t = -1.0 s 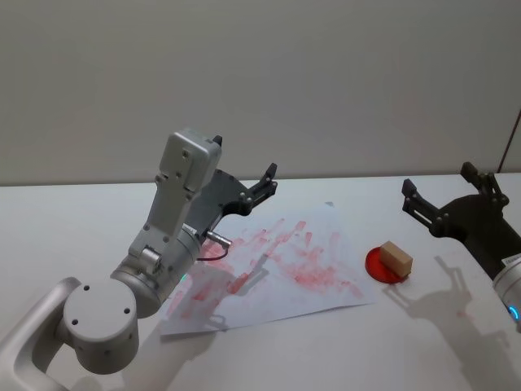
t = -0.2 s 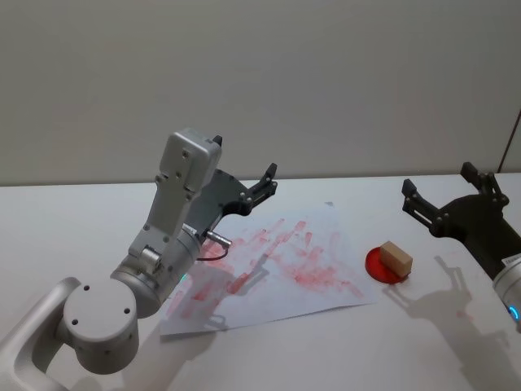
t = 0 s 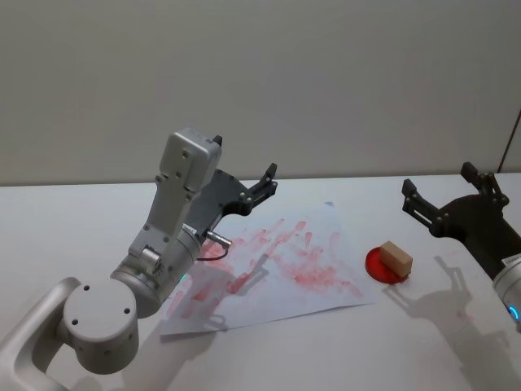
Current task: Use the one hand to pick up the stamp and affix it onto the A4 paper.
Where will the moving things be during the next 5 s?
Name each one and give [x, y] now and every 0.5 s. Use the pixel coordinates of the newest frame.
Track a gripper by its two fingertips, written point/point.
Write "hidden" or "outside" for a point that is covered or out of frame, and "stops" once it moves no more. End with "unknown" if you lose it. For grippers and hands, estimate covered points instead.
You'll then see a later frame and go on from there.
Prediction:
wooden block stamp: [396, 258] [396, 258] [396, 258] [396, 258] [396, 258] [396, 258] [396, 258] [394, 258] [393, 258] [384, 249] [350, 222]
robot's right gripper: [406, 187]/[461, 170] [406, 187]/[461, 170] [410, 189]/[465, 173] [420, 215]/[474, 200] [402, 241]/[449, 222] [382, 256]/[426, 236] [372, 262]/[413, 241] [374, 260]/[402, 246] [383, 257]/[393, 251] [379, 248]/[389, 243] [343, 214]/[352, 207]

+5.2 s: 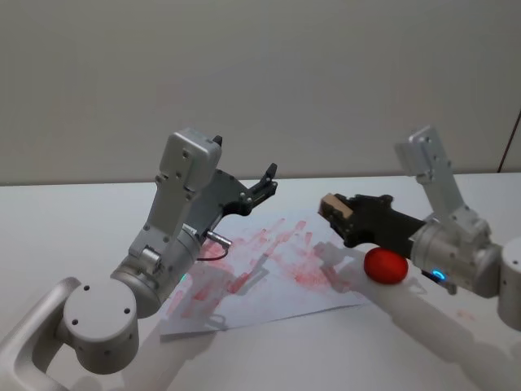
wooden block stamp: [336, 211] [309, 230] [308, 237] [307, 244] [310, 244] [336, 220] [384, 215] [394, 236] [398, 249] [401, 258] [402, 258]
robot's right gripper: [323, 209]/[331, 203] [298, 230]/[306, 223] [293, 252]/[300, 245] [295, 251]/[301, 244] [298, 245]/[306, 239] [325, 213]/[334, 207] [377, 213]/[386, 207] [385, 235]/[394, 229] [391, 252]/[400, 247] [391, 256]/[401, 250] [381, 263]/[408, 246]

